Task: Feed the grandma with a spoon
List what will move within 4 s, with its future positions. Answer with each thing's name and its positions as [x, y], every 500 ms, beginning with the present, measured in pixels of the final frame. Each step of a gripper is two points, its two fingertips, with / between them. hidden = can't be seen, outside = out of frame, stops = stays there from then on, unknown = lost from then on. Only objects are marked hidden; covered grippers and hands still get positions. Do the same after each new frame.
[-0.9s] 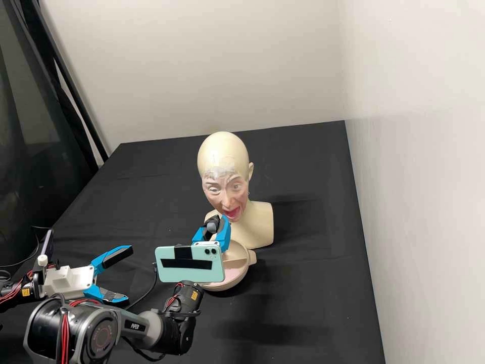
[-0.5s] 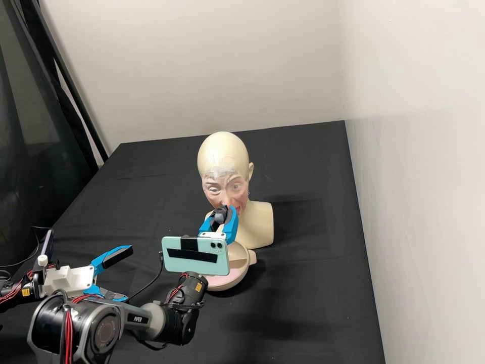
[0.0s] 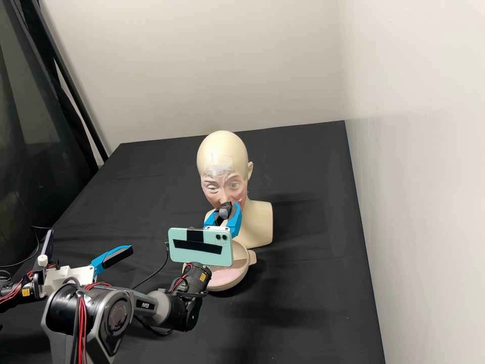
spoon with dark gray handle: [225, 209] [225, 213] [224, 215] [216, 216] [208, 216] [203, 215] [209, 211] stops
right gripper: [223, 205]/[236, 202] [224, 208]/[237, 206] [223, 210]/[236, 209] [214, 211]/[227, 209] [205, 211]/[218, 209] [199, 210]/[213, 208] [206, 206]/[220, 203] stops

